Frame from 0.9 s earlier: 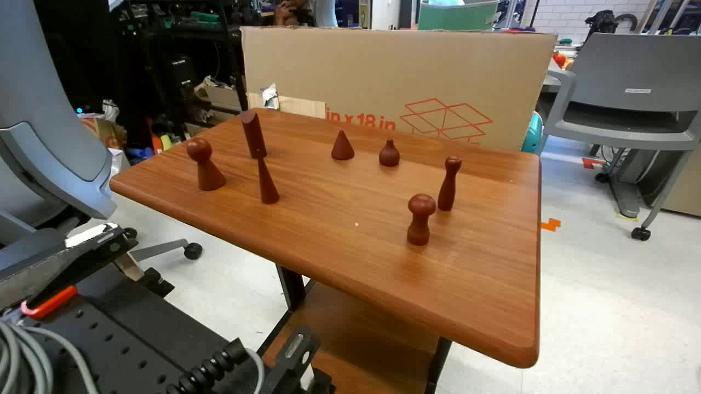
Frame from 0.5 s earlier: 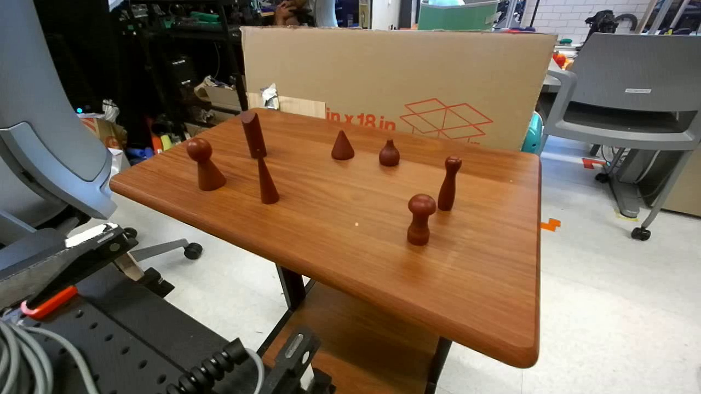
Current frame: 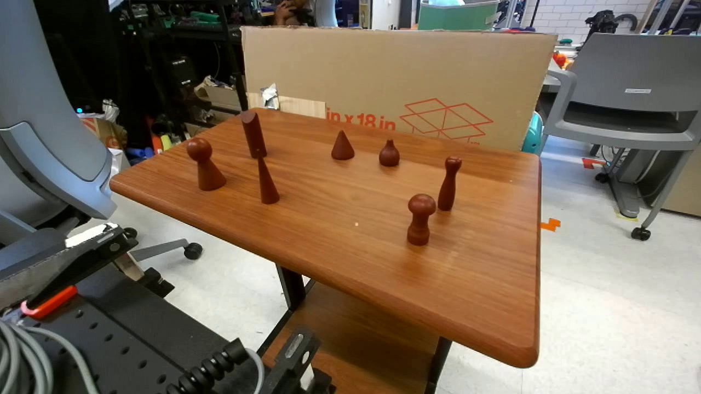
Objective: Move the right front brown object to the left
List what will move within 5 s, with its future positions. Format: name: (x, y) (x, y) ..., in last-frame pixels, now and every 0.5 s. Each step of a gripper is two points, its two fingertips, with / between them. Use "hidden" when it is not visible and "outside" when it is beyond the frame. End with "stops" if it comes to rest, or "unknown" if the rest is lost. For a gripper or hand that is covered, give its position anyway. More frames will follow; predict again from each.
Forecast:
brown wooden peg with round head: (419, 219) (419, 219) (419, 219) (419, 219) (419, 219) (419, 219) (429, 212) (398, 185) (355, 178) (343, 178) (342, 178)
gripper: outside outside (468, 59)/(343, 64) (483, 174)/(381, 163) (469, 231)/(381, 214) (452, 227)/(403, 218) (447, 216)/(419, 211) (417, 184)/(393, 181) (363, 178)/(341, 176) (356, 179)/(332, 178) (388, 158)/(326, 155)

